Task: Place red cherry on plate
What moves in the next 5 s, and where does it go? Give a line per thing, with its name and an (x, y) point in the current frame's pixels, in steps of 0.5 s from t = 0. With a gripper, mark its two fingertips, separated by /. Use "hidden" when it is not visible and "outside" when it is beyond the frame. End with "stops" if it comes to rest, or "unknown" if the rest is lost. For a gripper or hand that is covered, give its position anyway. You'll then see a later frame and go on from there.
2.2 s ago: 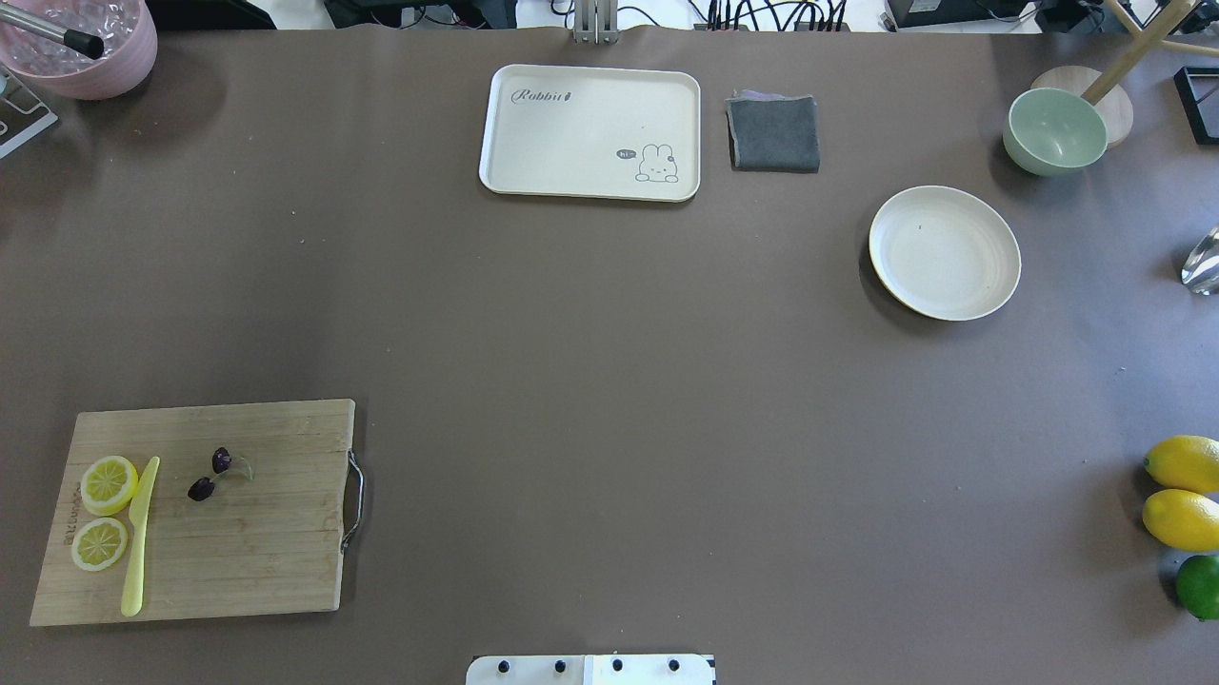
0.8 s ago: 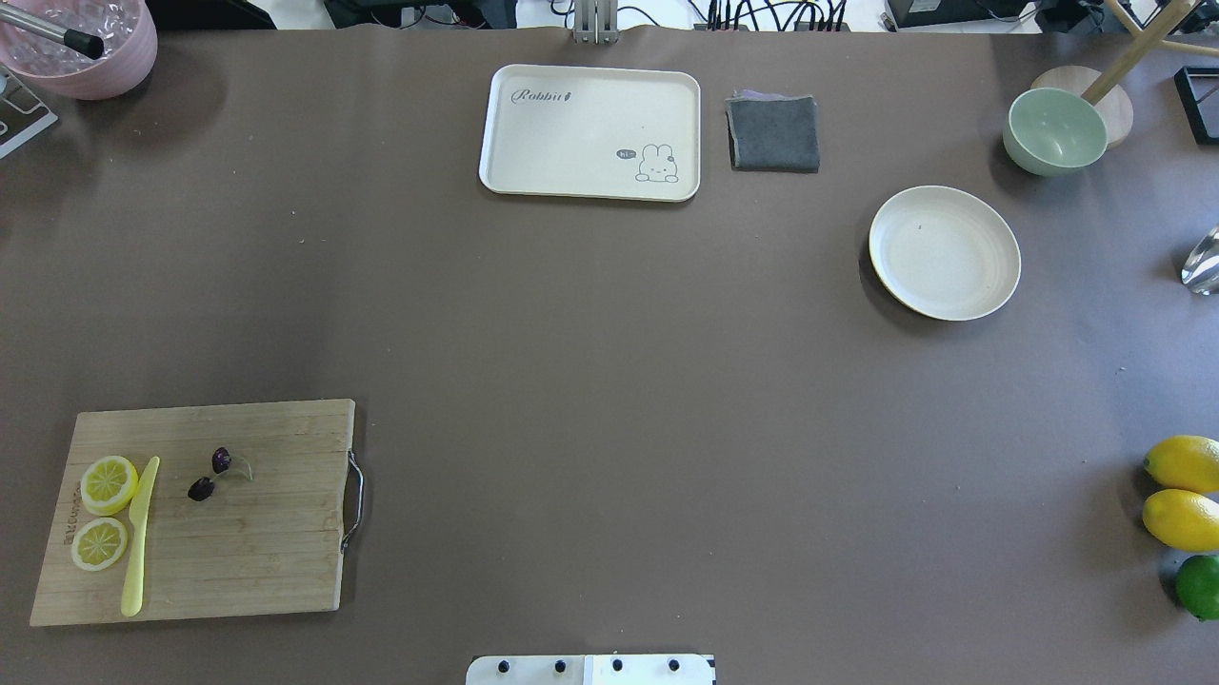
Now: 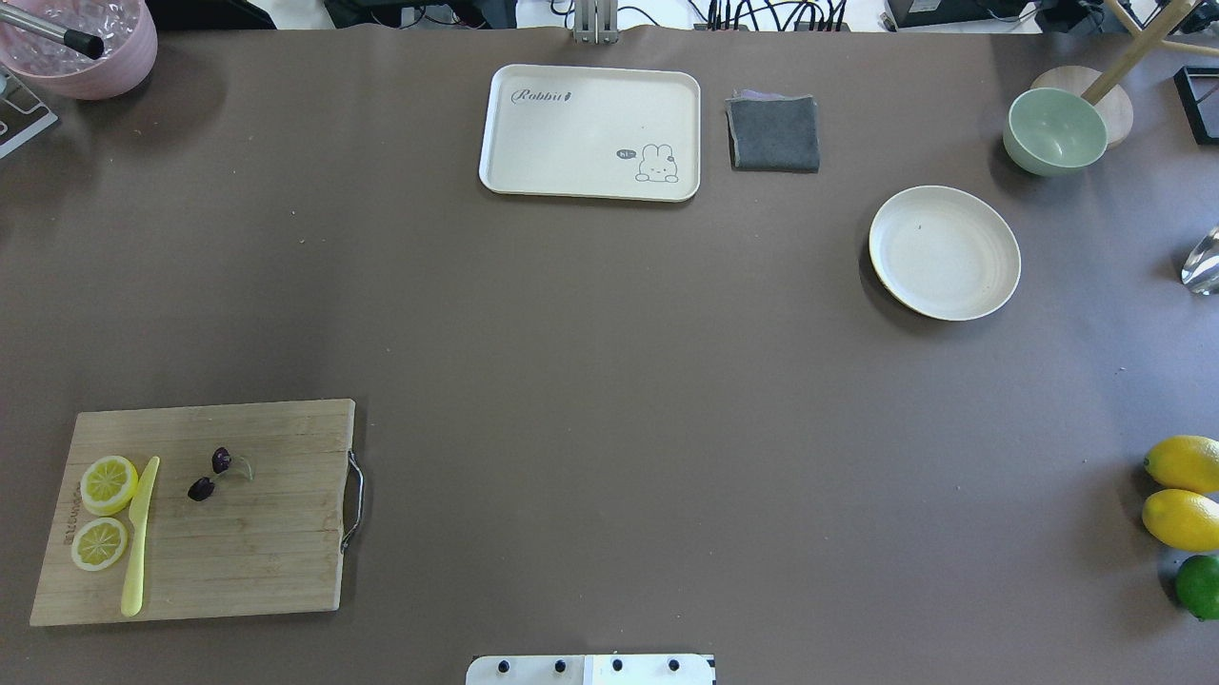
round white plate: (945, 253) (945, 253) (945, 253) (945, 253) (945, 253) (945, 253) (944, 253) (941, 252) (919, 241) (879, 226) (749, 197)
robot's right gripper: outside outside outside outside (1150, 182)/outside (1030, 221)/(1096, 224) (975, 258)/(1037, 263) (978, 267)/(1012, 271) (983, 263)/(989, 264) (964, 228)/(967, 229) (824, 205)/(827, 206)

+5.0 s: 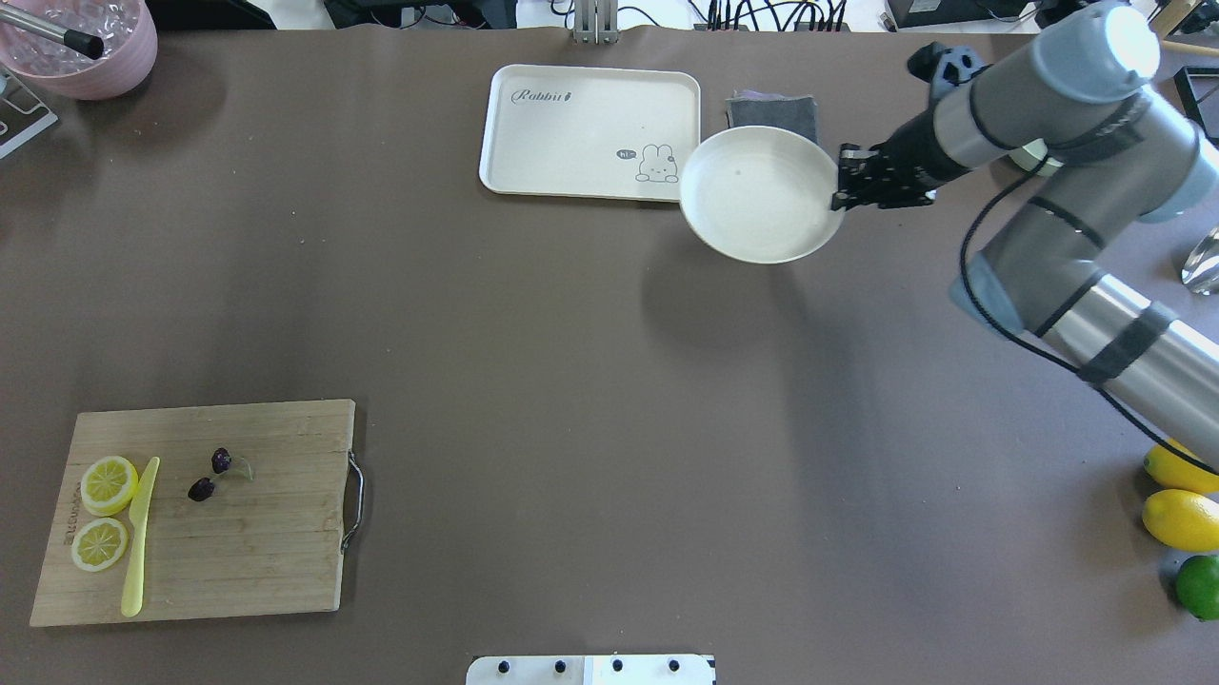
round white plate: (762, 194) (603, 244) (569, 300) (584, 317) stops
robot's left gripper: outside outside outside outside outside outside outside (39, 296)/(106, 313) (126, 377)/(189, 410) (158, 430)/(212, 465) (168, 459)/(216, 492)
robot's right gripper: (839, 204)/(842, 205) (669, 253)/(673, 254) (646, 302)/(649, 303) (660, 319)/(663, 320) (642, 319)/(675, 328) (641, 270)/(708, 291) (701, 203)/(768, 228) (824, 152)/(890, 177) (895, 149)/(960, 171) (906, 149)/(971, 170) (912, 149)/(978, 170)

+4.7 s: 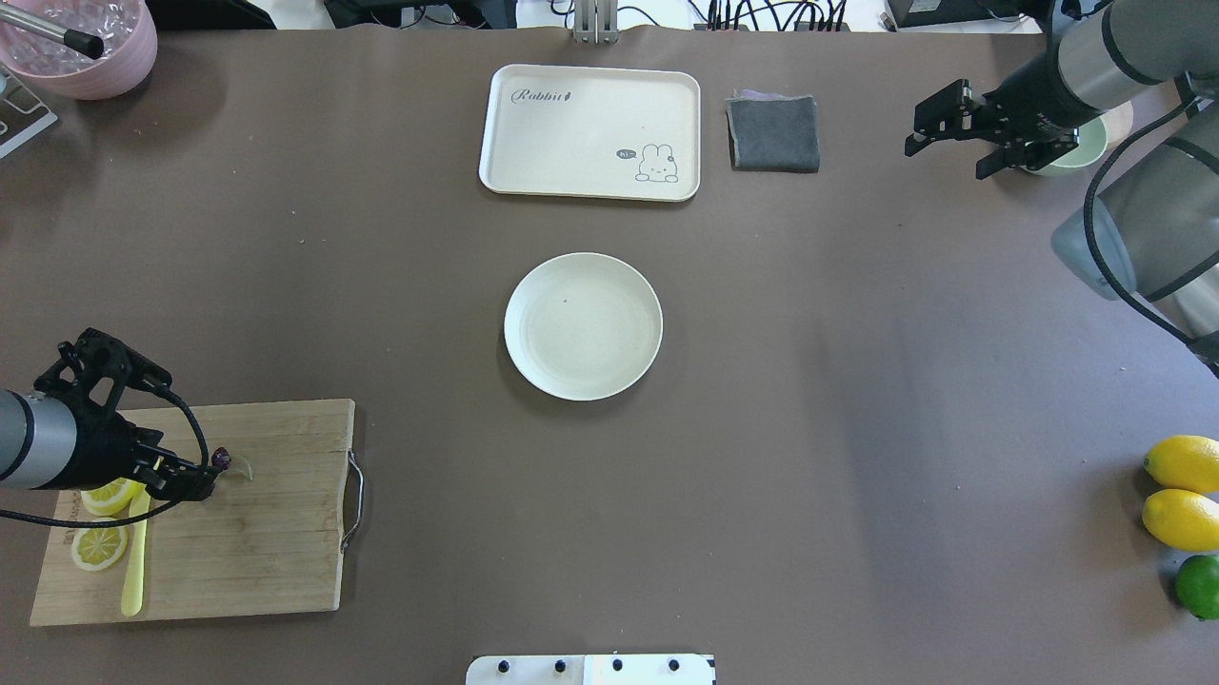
pair of dark red cherries: (213, 474) (213, 474) (213, 474) (213, 474) (215, 474) (218, 467) (239, 383) (385, 355) (540, 332) (585, 329) (585, 329)
robot's left gripper: (161, 442)/(213, 476) (171, 464)/(218, 497) (176, 469)/(221, 502) (179, 473)/(219, 502) (204, 490)/(211, 495) (203, 484)/(209, 488) (226, 404)/(232, 407) (366, 307)/(374, 309) (549, 339)/(557, 340) (581, 342)/(588, 343) (570, 339)/(596, 341)

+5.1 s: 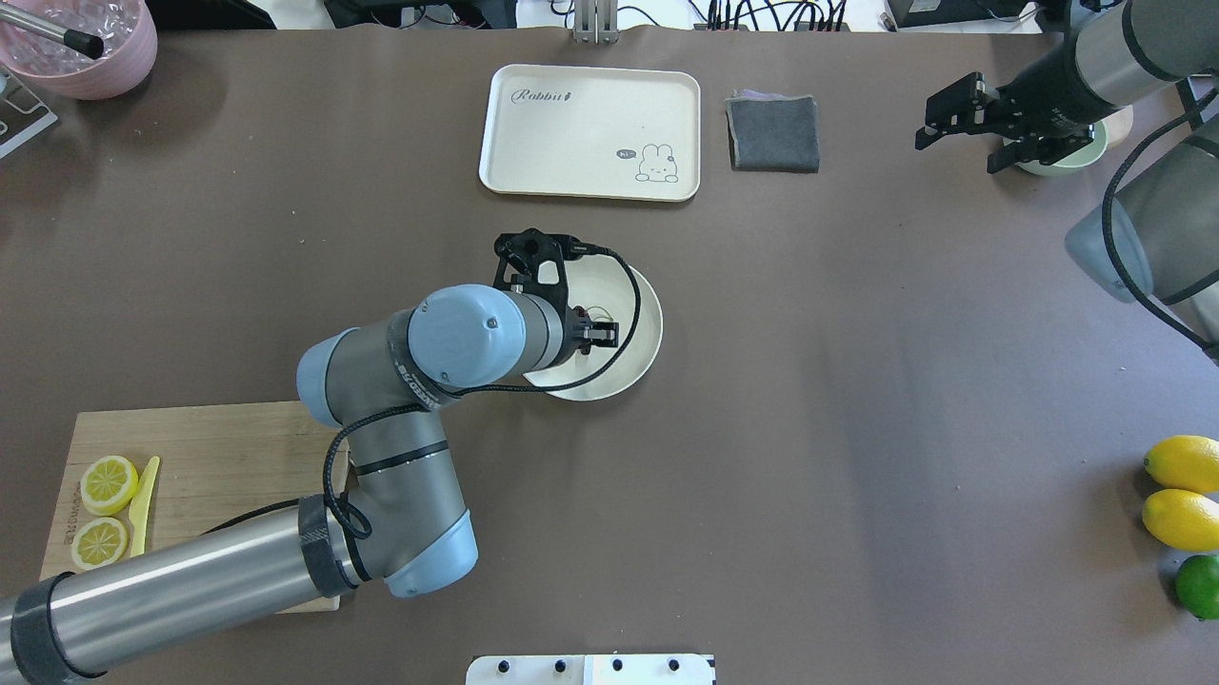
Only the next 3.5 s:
robot's left gripper: (560, 329)/(599, 331) (430, 224)/(500, 224) (260, 123)/(335, 126) (51, 93)/(134, 105) outside outside outside outside
robot's right gripper: (919, 144)/(985, 165) (952, 153)/(1022, 170) (1142, 178)/outside outside outside stops

